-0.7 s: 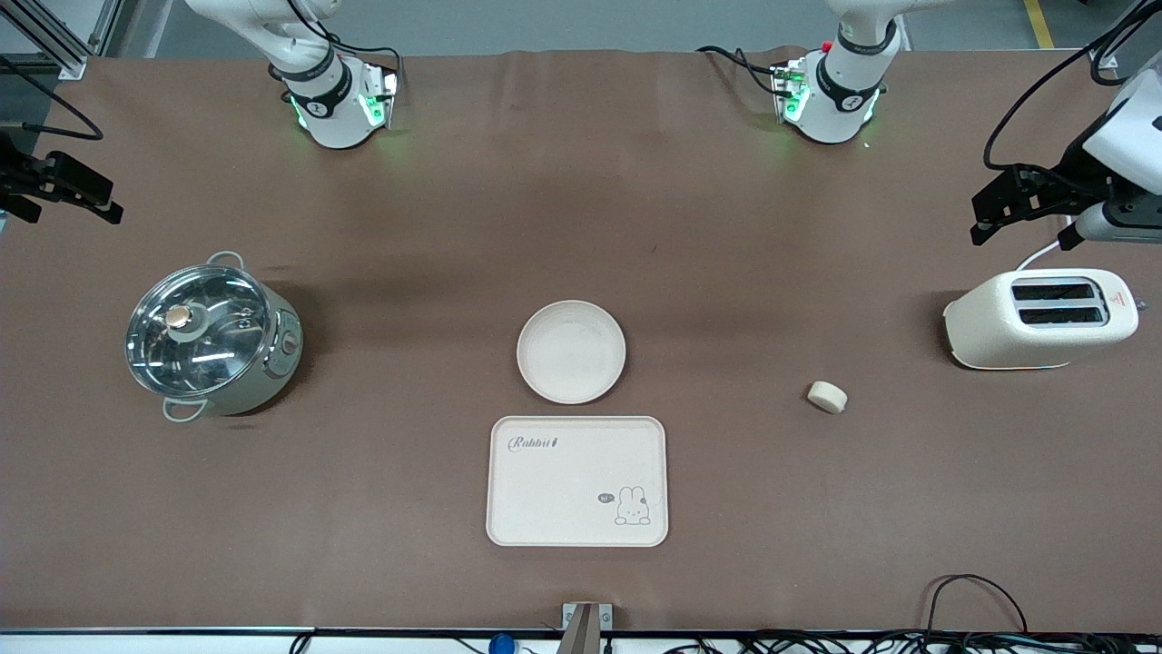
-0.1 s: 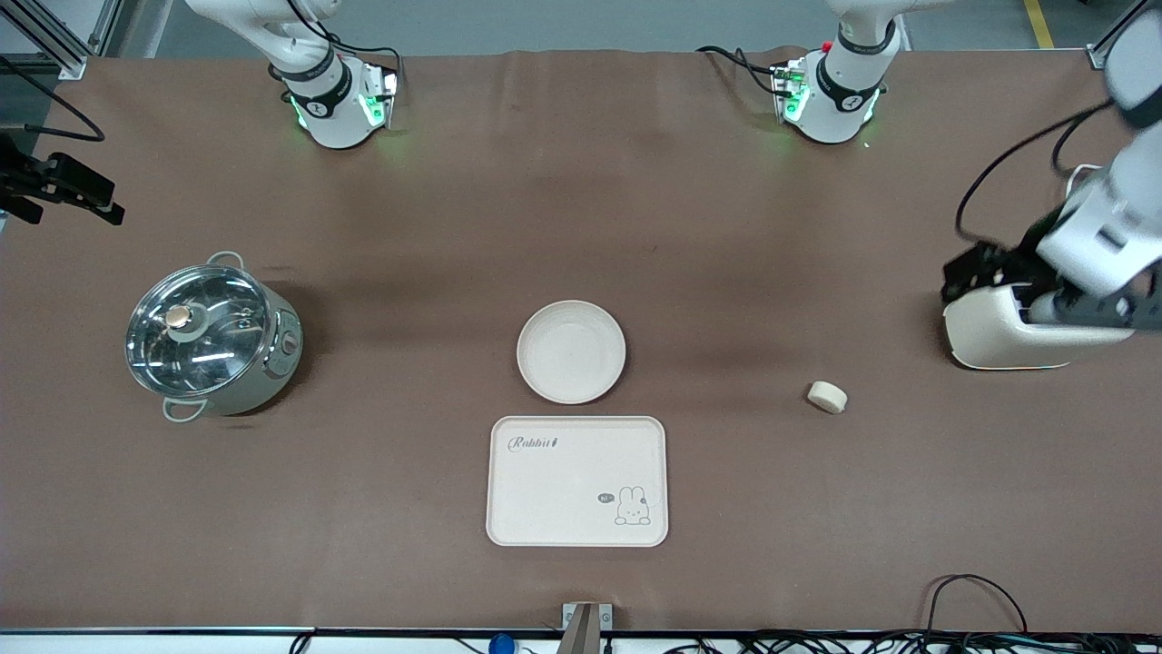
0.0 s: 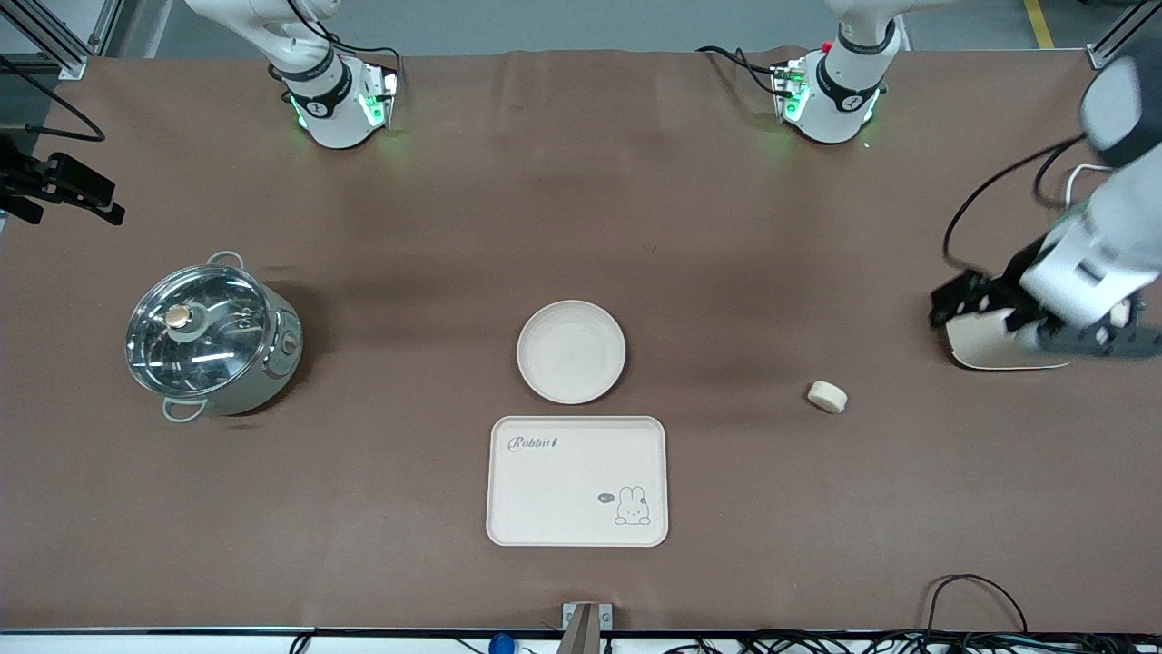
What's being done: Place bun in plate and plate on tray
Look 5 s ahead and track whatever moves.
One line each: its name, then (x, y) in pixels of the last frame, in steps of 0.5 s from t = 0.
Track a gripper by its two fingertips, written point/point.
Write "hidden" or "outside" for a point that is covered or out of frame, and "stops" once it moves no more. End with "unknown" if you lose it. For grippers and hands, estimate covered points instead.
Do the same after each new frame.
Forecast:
small white bun: (828, 396) (828, 396) (828, 396) (774, 386) (718, 375) (670, 367) (633, 364) (597, 361) (594, 375) (610, 405) (603, 446)
round cream plate: (570, 351) (570, 351) (570, 351) (570, 351) (570, 351) (571, 351) (572, 352) (573, 354) (581, 366) (589, 392) (583, 431)
robot's left gripper: (937, 319)/(1006, 323) (851, 404)/(900, 393) (818, 403)/(857, 389) (829, 399)/(838, 396) (771, 392)/(775, 391) (633, 349)/(636, 348) (592, 347)/(603, 344) (578, 354)/(605, 345) (628, 381)/(677, 357) (879, 354)/(947, 328) (1004, 274)/(1090, 261)
robot's right gripper: (44, 218)/(120, 219) (148, 269)/(210, 262) (270, 327)/(325, 318) (369, 352)/(416, 343) (441, 345)/(486, 338) (482, 349)/(524, 347) (498, 356)/(521, 355) (518, 350)/(528, 350) (529, 352)/(531, 352) (534, 380)/(536, 380) (535, 404)/(536, 405)

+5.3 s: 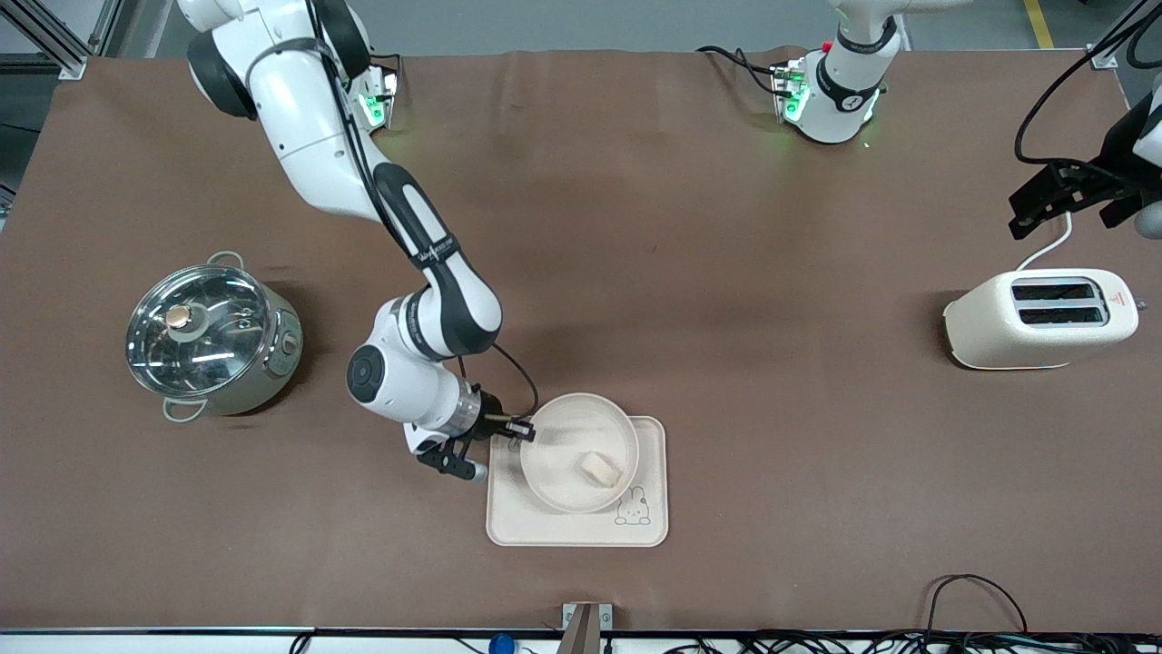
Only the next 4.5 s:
small white bun: (599, 469) (594, 479) (588, 485) stops
round cream plate: (579, 452) (574, 462) (570, 470) stops
robot's left gripper: (1018, 232)/(1101, 222) (1014, 224)/(1097, 215) (1008, 224)/(1090, 216) (1000, 226)/(1080, 219) (980, 242)/(1056, 236) (977, 246)/(1054, 240) (973, 253)/(1048, 248) stops
robot's right gripper: (530, 434)/(531, 435) (524, 447)/(526, 448) (520, 452)/(522, 453) (517, 458)/(521, 459) (500, 458)/(534, 467) (421, 434)/(462, 445) (293, 357)/(349, 357) (118, 245)/(182, 251) (28, 198)/(107, 202) (1, 201)/(81, 203)

